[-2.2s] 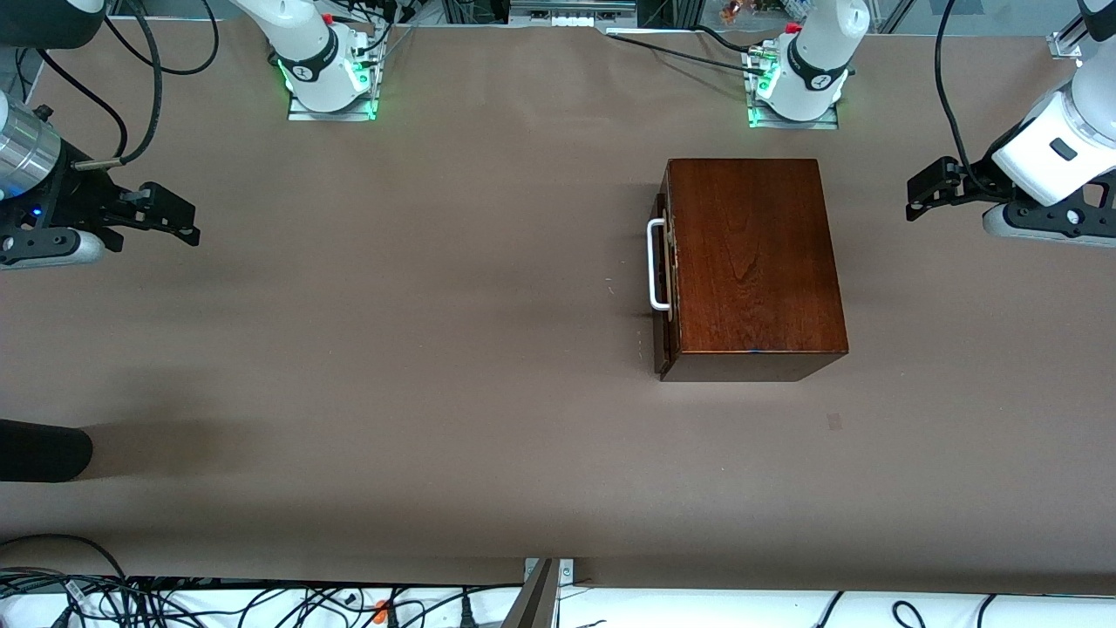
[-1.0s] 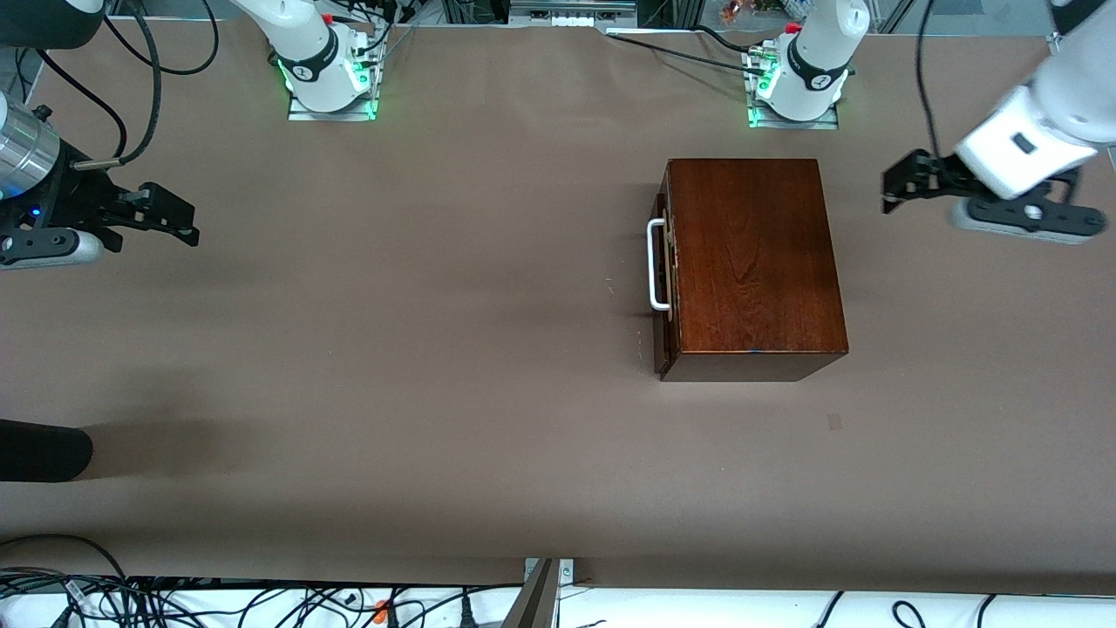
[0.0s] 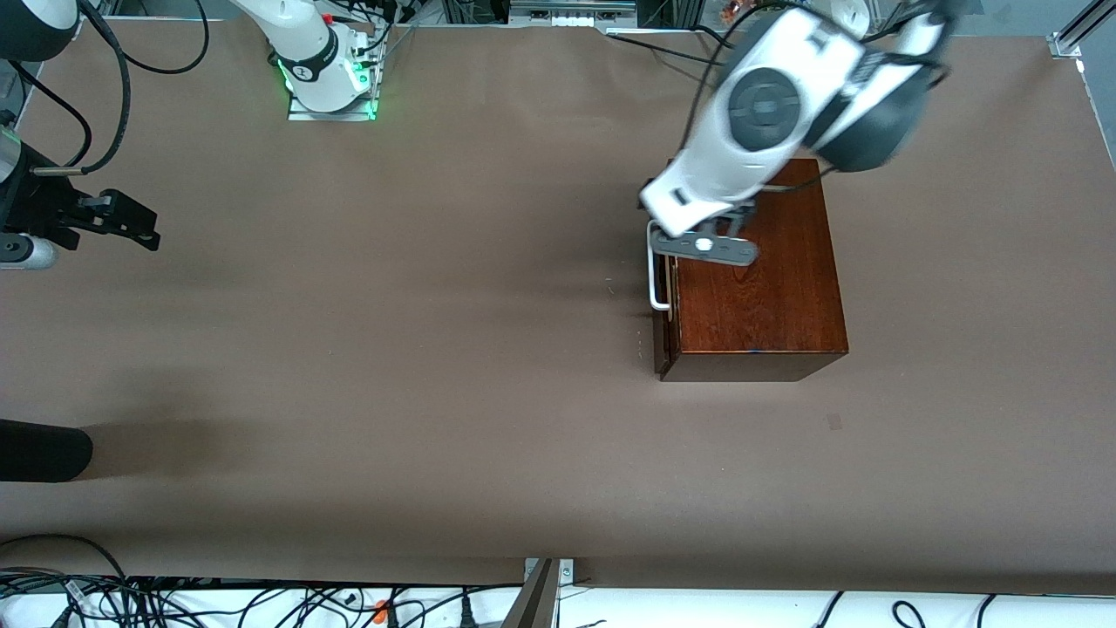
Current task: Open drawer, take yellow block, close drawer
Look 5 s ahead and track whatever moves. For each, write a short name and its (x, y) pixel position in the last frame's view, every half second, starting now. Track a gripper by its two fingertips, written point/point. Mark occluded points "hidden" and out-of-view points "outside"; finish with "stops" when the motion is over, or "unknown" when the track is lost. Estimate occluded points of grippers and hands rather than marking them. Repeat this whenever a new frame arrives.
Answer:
wooden drawer with white handle: (739, 267) (739, 267) (739, 267) (739, 267) (739, 267) (739, 267) (739, 267) (736, 267) (719, 267) (690, 267) (680, 267)
robot's left gripper: (657, 212)/(715, 221) (610, 237)/(664, 242) (604, 254)/(654, 255) (603, 257)/(652, 257) (605, 260)/(653, 259) (606, 262)/(654, 260) (608, 262)/(657, 261) (601, 264)/(649, 263) (575, 265)/(623, 264) (554, 266)/(602, 265) (533, 263)/(581, 264)
robot's right gripper: (80, 244)/(152, 242) (67, 243)/(140, 245) (53, 243)/(126, 246) (50, 245)/(123, 249) (48, 246)/(121, 250) (48, 246)/(121, 250) (48, 246)/(122, 250) (48, 246)/(122, 250) (48, 246)/(121, 250) (49, 246)/(122, 251) (67, 255)/(137, 257)

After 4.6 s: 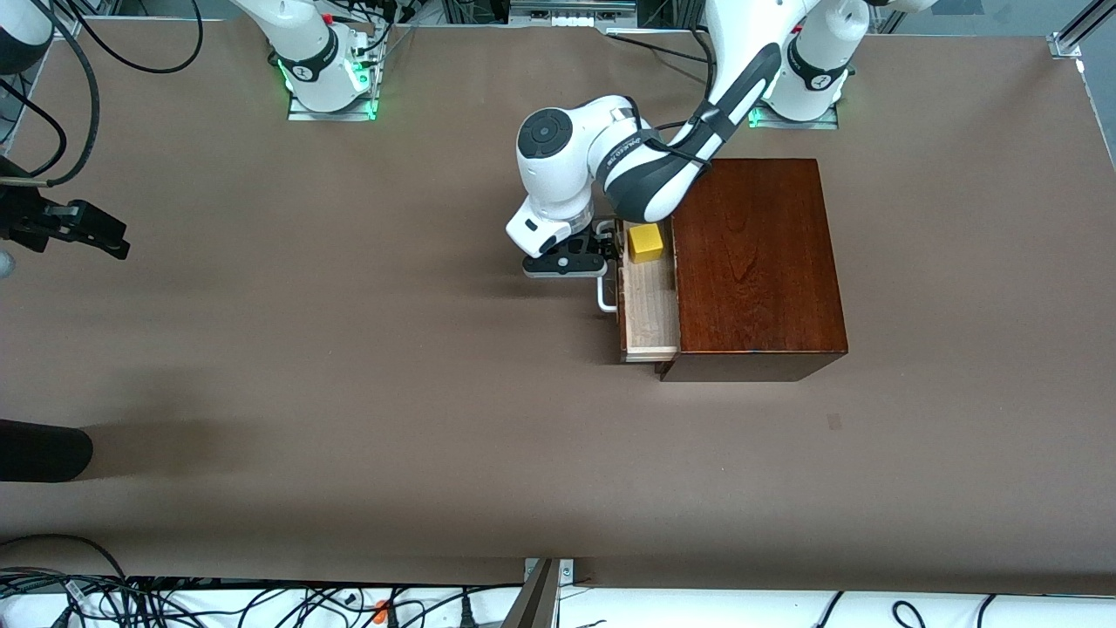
robot's left gripper: (553, 266)/(601, 265) (532, 264)/(581, 264) (549, 249)/(601, 244) (661, 239)/(724, 226) (834, 236)/(904, 231) (931, 224)/(1007, 228) (922, 209)/(995, 213) (924, 198)/(998, 202) stops
robot's right gripper: (51, 247)/(124, 252) (70, 255)/(140, 257) (102, 256)/(169, 250) (180, 243)/(240, 210) (343, 224)/(381, 170) (517, 212)/(533, 158) (607, 231)/(611, 180) (626, 245)/(625, 199) (622, 254)/(620, 209) (631, 244)/(627, 200) (630, 246)/(626, 203)

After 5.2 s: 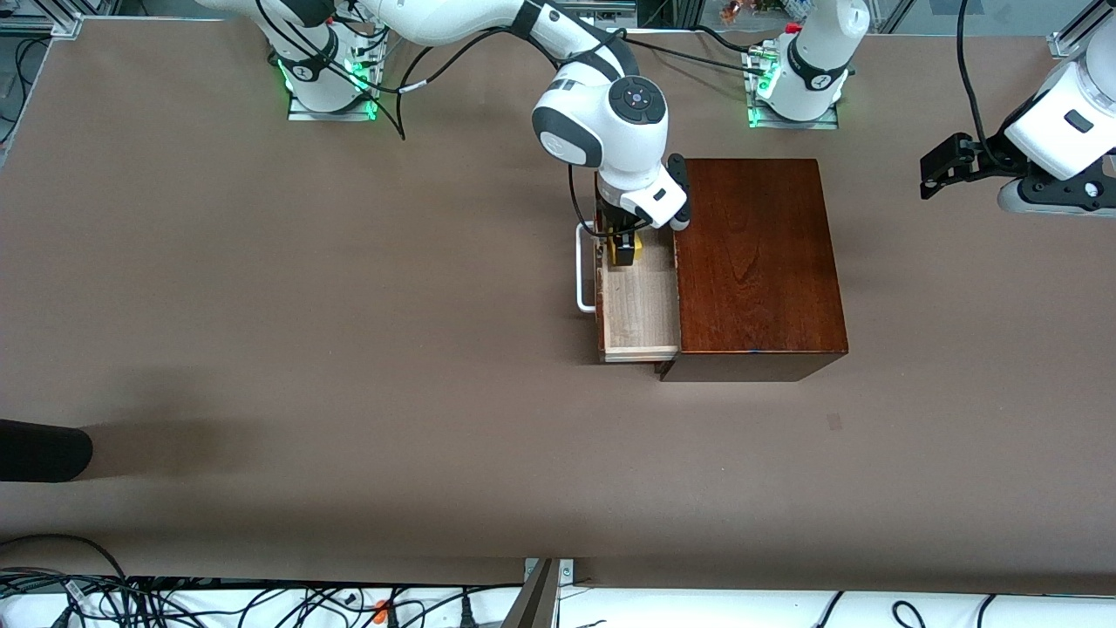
yellow block: (624, 242) (613, 242) (564, 247) (465, 263) (328, 287) (273, 286) (285, 302) (291, 310) (296, 316) (300, 323) (300, 324)
robot's left gripper: (926, 191)/(1001, 195) (925, 190)/(1000, 195) (925, 190)/(999, 194) (923, 189)/(998, 194) (870, 171)/(934, 187) (739, 143)/(780, 193) (607, 173)/(615, 229) (560, 222)/(556, 270) (560, 238)/(554, 283) (571, 248)/(562, 291) (587, 247)/(579, 292)
robot's right gripper: (628, 249)/(625, 209) (626, 239)/(625, 213) (593, 229)/(598, 198) (430, 277)/(449, 243) (287, 299)/(315, 270) (254, 288)/(283, 271) (272, 303)/(300, 293) (303, 321)/(329, 314) (306, 320)/(332, 316) (304, 324)/(329, 320) (268, 330)/(312, 325)

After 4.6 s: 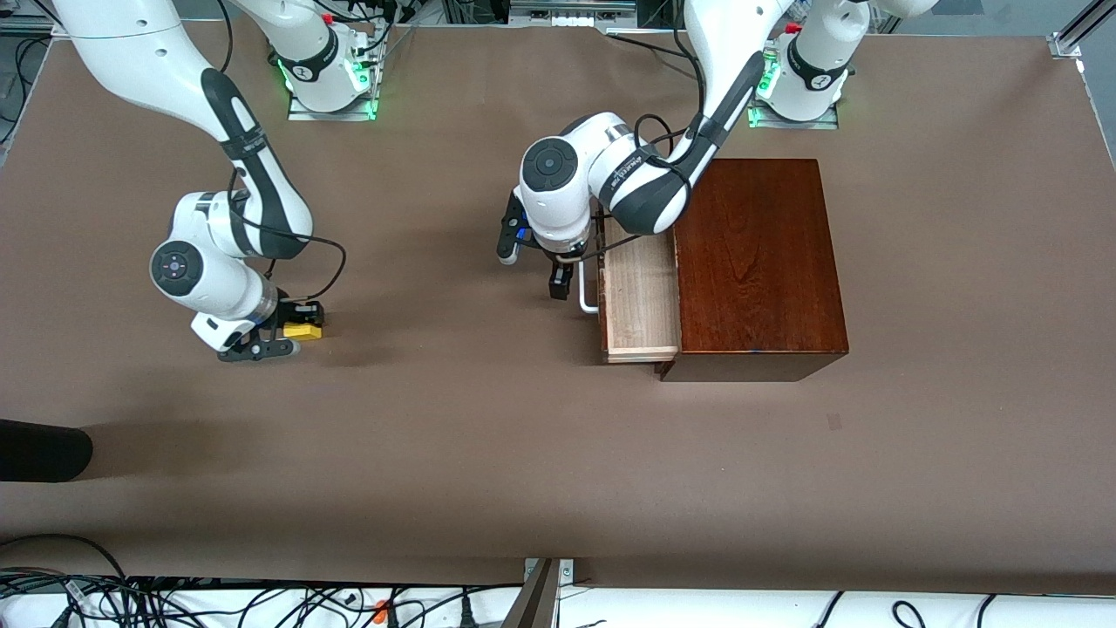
wooden drawer with white handle: (670, 267) (697, 267) (722, 267) (735, 267) stops
robot's left gripper: (573, 248)/(564, 292) (597, 248)/(590, 293) (627, 260)/(624, 307) (641, 263)/(640, 311) (641, 263)/(640, 311) (629, 217)/(648, 266) (713, 191)/(760, 233) (848, 198)/(917, 227) (942, 225)/(1020, 234) (930, 208)/(1004, 211) (922, 204)/(995, 208)
robot's right gripper: (298, 326)/(323, 322) (250, 325)/(297, 320) (182, 253)/(238, 245) (147, 215)/(208, 206) (109, 201)/(177, 192) stops

